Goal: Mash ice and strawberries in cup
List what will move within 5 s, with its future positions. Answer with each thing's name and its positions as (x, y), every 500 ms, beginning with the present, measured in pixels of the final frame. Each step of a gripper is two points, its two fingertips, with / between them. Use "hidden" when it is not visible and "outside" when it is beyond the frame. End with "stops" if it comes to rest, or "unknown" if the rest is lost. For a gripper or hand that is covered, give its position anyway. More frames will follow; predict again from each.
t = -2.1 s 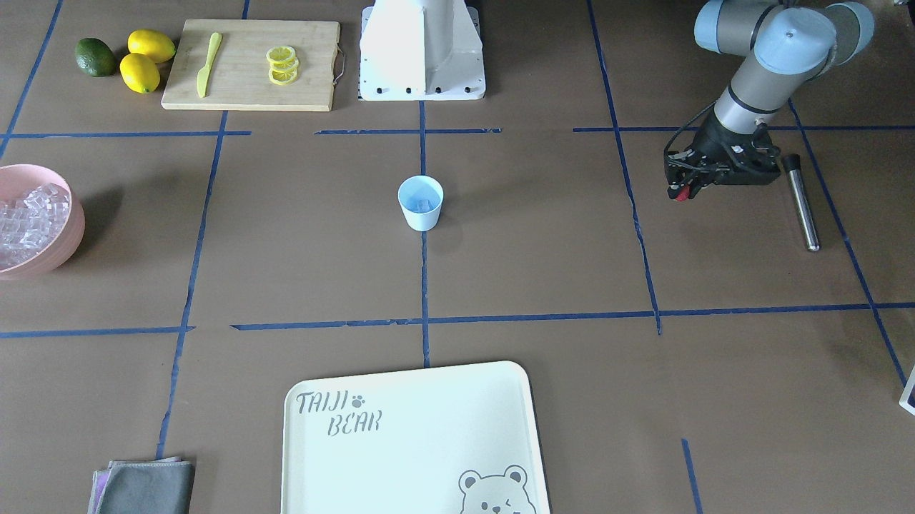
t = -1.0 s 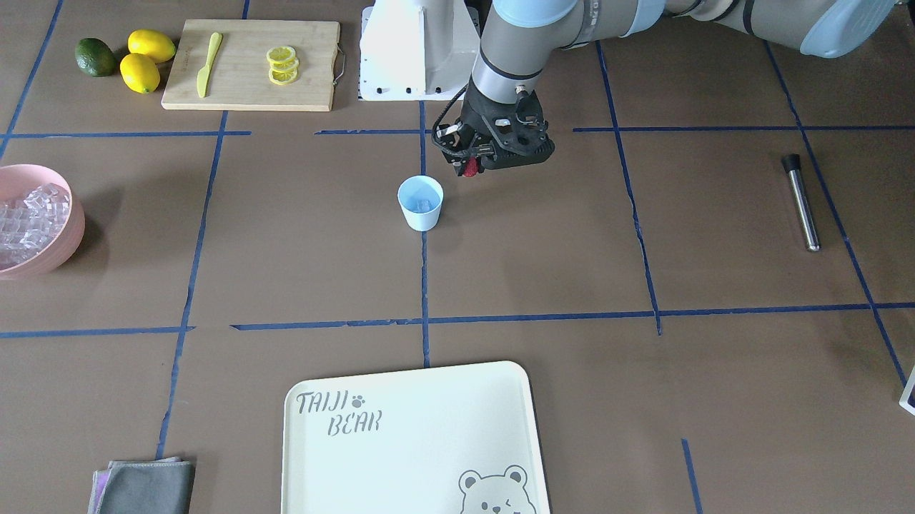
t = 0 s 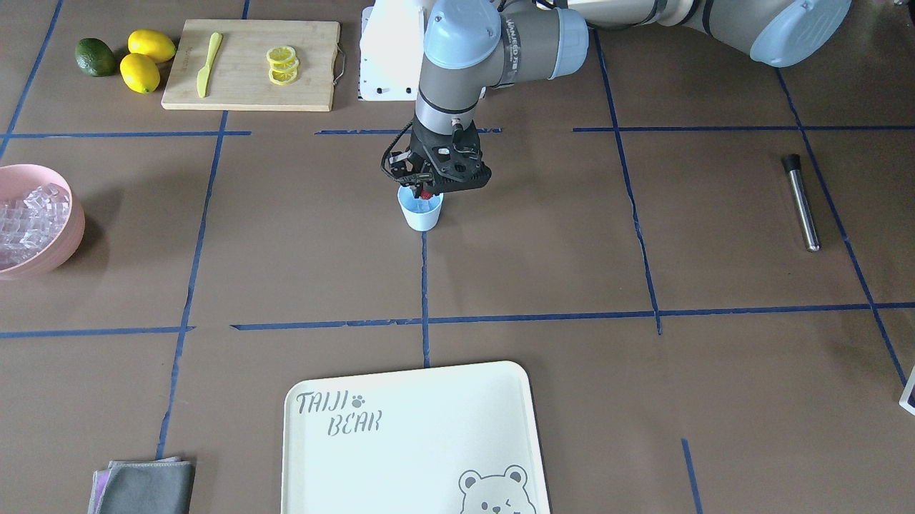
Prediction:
robot's left gripper: (430, 198)/(413, 201) (428, 196)/(411, 198) (437, 192)/(401, 197) (446, 185)/(394, 190) (501, 175)/(447, 177) (641, 186)/(585, 185) (811, 178)/(752, 175) (871, 187)/(816, 182) (871, 221)/(826, 221) (840, 224)/(796, 224) (827, 222)/(783, 222)

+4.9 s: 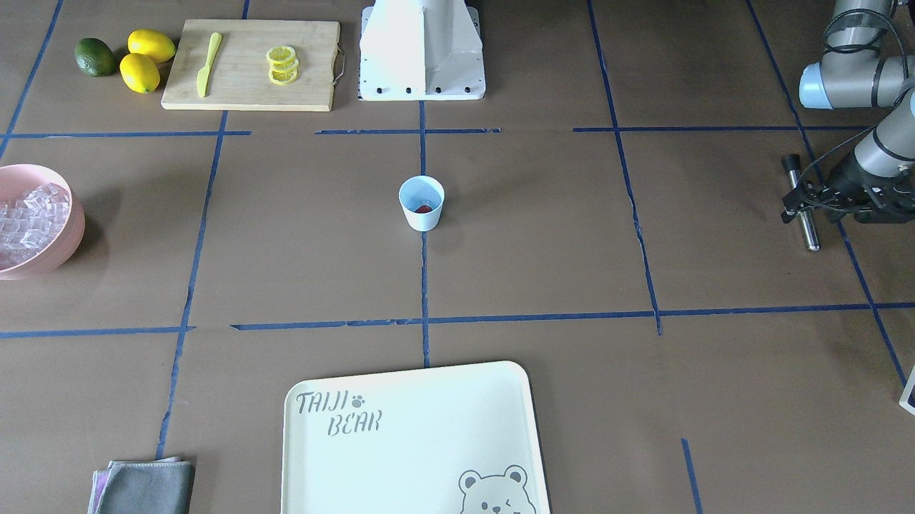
steel muddler with black tip: (802, 203) (802, 203) (801, 203) (787, 200) (740, 189) (692, 179) (612, 139) (536, 110) (491, 123) (446, 136) (435, 156)
robot's left gripper: (828, 222)/(785, 223) (827, 221)/(785, 222) (811, 224)/(795, 224) (796, 226)/(782, 224) (784, 218)/(767, 214) (720, 200)/(700, 192) (618, 160)/(598, 149) (523, 115)/(505, 103) (475, 138)/(459, 127) (441, 146)/(424, 135) (436, 168)/(420, 157)

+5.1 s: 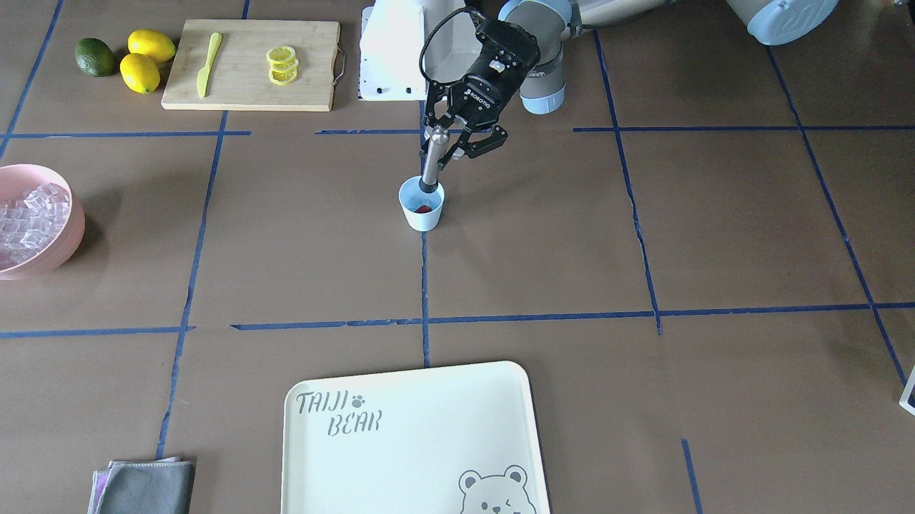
steel muddler with black tip: (433, 161) (430, 176) (427, 179) (425, 176) (418, 156) (485, 176) (566, 203) (670, 212) (761, 219) (799, 225) (836, 231)
robot's left gripper: (434, 173)/(418, 162) (430, 188)/(415, 177) (431, 194)/(415, 184) (426, 191)/(411, 181) (416, 148)/(399, 136) (437, 127)/(419, 110) (567, 226)/(550, 213) (707, 242)/(693, 237) (776, 248)/(764, 246) (821, 253)/(809, 252) (847, 254)/(832, 254)

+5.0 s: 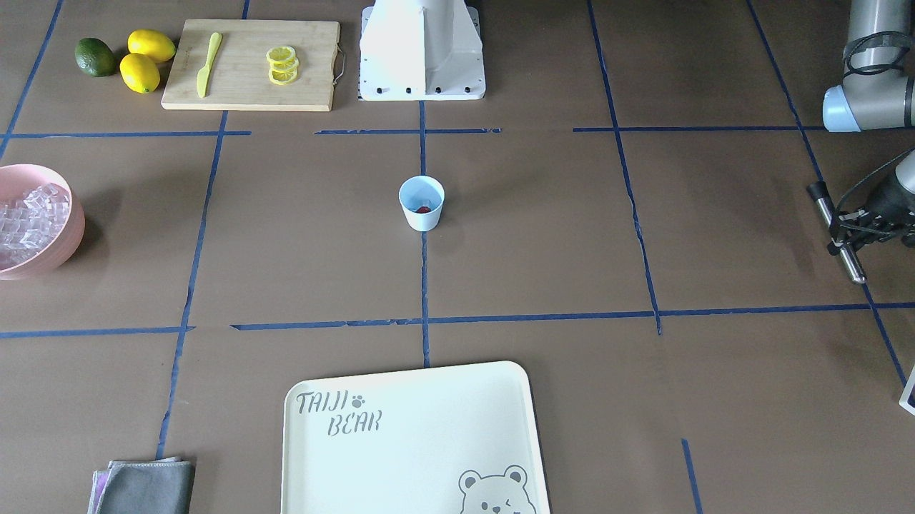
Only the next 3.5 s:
robot's left gripper: (846, 254)/(832, 254) (848, 252)/(834, 253) (850, 251)/(828, 251) (867, 247)/(820, 246) (881, 236)/(832, 229) outside outside outside

